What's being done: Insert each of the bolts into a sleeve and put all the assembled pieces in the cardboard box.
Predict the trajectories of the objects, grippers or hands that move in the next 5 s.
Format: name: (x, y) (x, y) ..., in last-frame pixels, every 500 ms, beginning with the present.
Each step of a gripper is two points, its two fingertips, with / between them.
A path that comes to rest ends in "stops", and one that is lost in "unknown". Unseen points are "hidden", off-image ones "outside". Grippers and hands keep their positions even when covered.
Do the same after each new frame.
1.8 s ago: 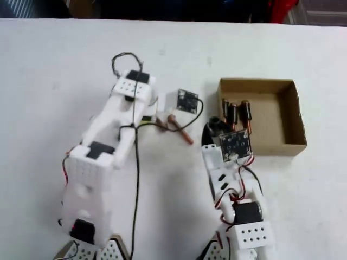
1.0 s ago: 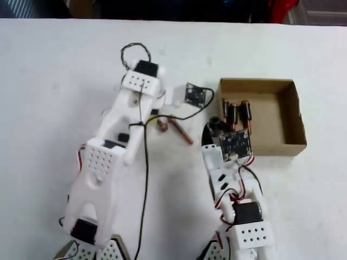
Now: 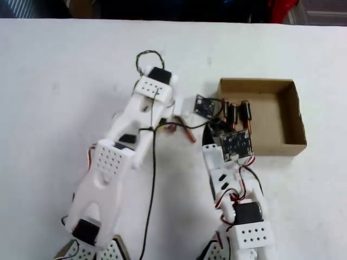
copper bolt: (162, 119) hidden hidden hidden hidden (91, 139) (93, 144) (96, 145) (98, 144) stops
black sleeve: (215, 125) (215, 126) (215, 126) (215, 126) (215, 126) (215, 126) (214, 127) (214, 127) (214, 127) (214, 127) (208, 129)
left gripper: (165, 119)/(162, 128) (159, 113)/(159, 121) (132, 96)/(136, 102) (112, 103)/(116, 109) (91, 121)/(96, 126) (92, 132)/(98, 136) (93, 135)/(101, 139) (96, 134)/(105, 138) (99, 135)/(108, 138) stops
right gripper: (208, 125)/(220, 121) (207, 127)/(220, 123) (207, 127)/(220, 123) (207, 127)/(220, 123) (207, 127)/(220, 123) (207, 127)/(219, 123) (207, 128)/(219, 124) (207, 128)/(219, 124) (207, 128)/(219, 124) (207, 128)/(219, 124) (201, 130)/(213, 125)

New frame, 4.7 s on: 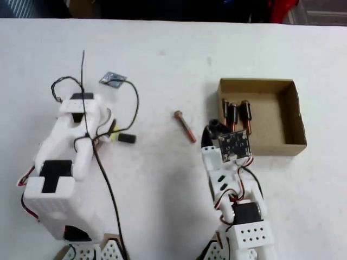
copper bolt: (100, 144) (98, 142) (95, 140) (94, 135) (100, 118) (105, 101) (113, 94) (124, 102) (135, 109) (143, 113) (147, 118)
black sleeve: (214, 127) (205, 130) (195, 133) (185, 136) (172, 138) (159, 140) (152, 142) (152, 142) (153, 142) (153, 142) hidden
left gripper: (102, 136)/(111, 140) (99, 132)/(108, 136) (96, 128)/(105, 131) (94, 122)/(103, 125) (98, 109)/(108, 112) (102, 97)/(113, 99) (109, 93)/(120, 94) (119, 100)/(131, 101) (130, 106)/(142, 108) (137, 110)/(150, 112) (142, 116)/(154, 117)
right gripper: (207, 128)/(219, 124) (197, 131)/(209, 126) (188, 134)/(200, 129) (178, 137)/(189, 131) (165, 139)/(176, 132) (152, 141)/(163, 133) (145, 142)/(156, 134) stops

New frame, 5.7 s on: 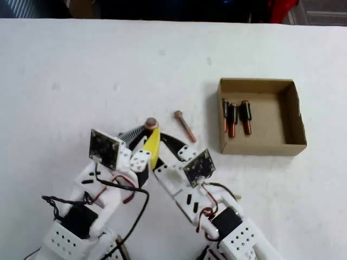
copper bolt: (152, 128) (156, 132) (164, 132) (188, 121) (211, 110) (226, 103) hidden hidden hidden (261, 115) (262, 115)
black sleeve: hidden hidden (164, 136) (187, 125) (211, 114) (224, 107) hidden hidden hidden (262, 110) (263, 110)
left gripper: (146, 126)/(158, 128) (132, 112)/(154, 115) (117, 103)/(146, 108) (96, 115)/(114, 118) (74, 127)/(83, 128) (64, 138)/(67, 139) (72, 150)/(76, 151) (79, 162)/(85, 162) (84, 169)/(90, 169) (84, 169)/(90, 169) (80, 169)/(86, 169)
right gripper: (147, 142)/(159, 133) (150, 139)/(162, 131) (157, 134)/(170, 128) (179, 122)/(195, 116) (201, 109)/(220, 104) (221, 103)/(240, 99) (235, 107)/(251, 104) (249, 110)/(263, 109) (257, 112)/(270, 112) (256, 111)/(269, 112) (223, 105)/(237, 103)

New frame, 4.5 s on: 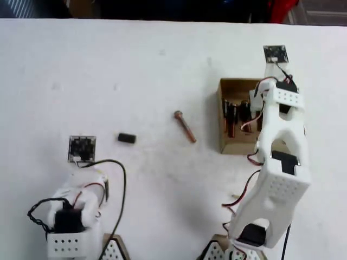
left gripper: (84, 169)/(90, 169) (80, 169)/(86, 169) (77, 169)/(83, 169) (61, 173)/(67, 171) (55, 174)/(60, 171) stops
right gripper: (256, 111)/(269, 112) (223, 105)/(237, 103) (190, 99)/(205, 93) (145, 123)/(158, 113) (124, 141)/(134, 127) (123, 144)/(132, 131) (123, 144)/(130, 132) (124, 143)/(129, 133) (132, 130)/(137, 121) (145, 109)/(151, 100) (163, 104)/(170, 95)

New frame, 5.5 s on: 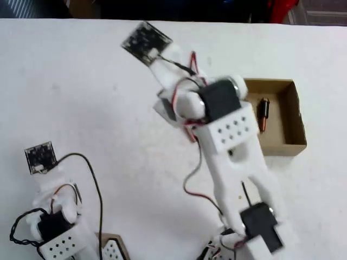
black sleeve: hidden hidden hidden hidden hidden hidden hidden hidden hidden (208, 139) (208, 131)
left gripper: (55, 173)/(61, 171) (55, 173)/(61, 171) (55, 173)/(61, 171) (55, 173)/(61, 171) (55, 173)/(61, 171) (55, 173)/(61, 171) (55, 173)/(61, 171) (55, 173)/(61, 171) (56, 170)/(62, 170) (65, 164)/(71, 165) (69, 156)/(75, 158)
right gripper: (184, 110)/(193, 101) (192, 133)/(201, 125) (196, 160)/(204, 153) (197, 167)/(205, 160) (196, 169)/(204, 162) (192, 169)/(200, 162) (190, 166)/(198, 158) (191, 154)/(202, 146) (202, 151)/(214, 145) (201, 142)/(214, 136) (201, 130)/(214, 126)

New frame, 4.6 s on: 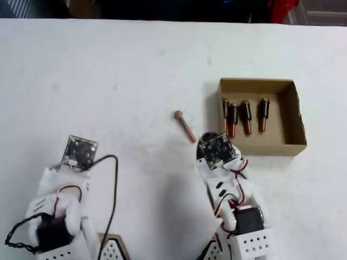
copper bolt: (185, 126) (185, 126) (185, 126) (185, 126) (185, 126) (185, 126) (185, 126) (184, 127) (177, 129) (166, 124) (155, 119)
black sleeve: (208, 139) (208, 129) (230, 115) (235, 116) (236, 117) (236, 118) (236, 118) (236, 118) (234, 118) (227, 119) (219, 120)
left gripper: (68, 162)/(74, 164) (69, 155)/(75, 157) (104, 142)/(111, 146) (146, 120)/(159, 122) (172, 114)/(193, 115) (173, 115)/(196, 113) (171, 116)/(192, 112) (173, 120)/(193, 115) (170, 121)/(178, 117) (161, 115)/(169, 113) (152, 108)/(160, 109)
right gripper: (201, 140)/(214, 134) (201, 128)/(214, 124) (222, 115)/(236, 113) (227, 115)/(241, 114) (229, 116)/(242, 115) (229, 116)/(242, 116) (229, 116)/(242, 116) (229, 116)/(242, 116) (227, 117)/(241, 116) (220, 117)/(233, 116) (212, 117)/(226, 116)

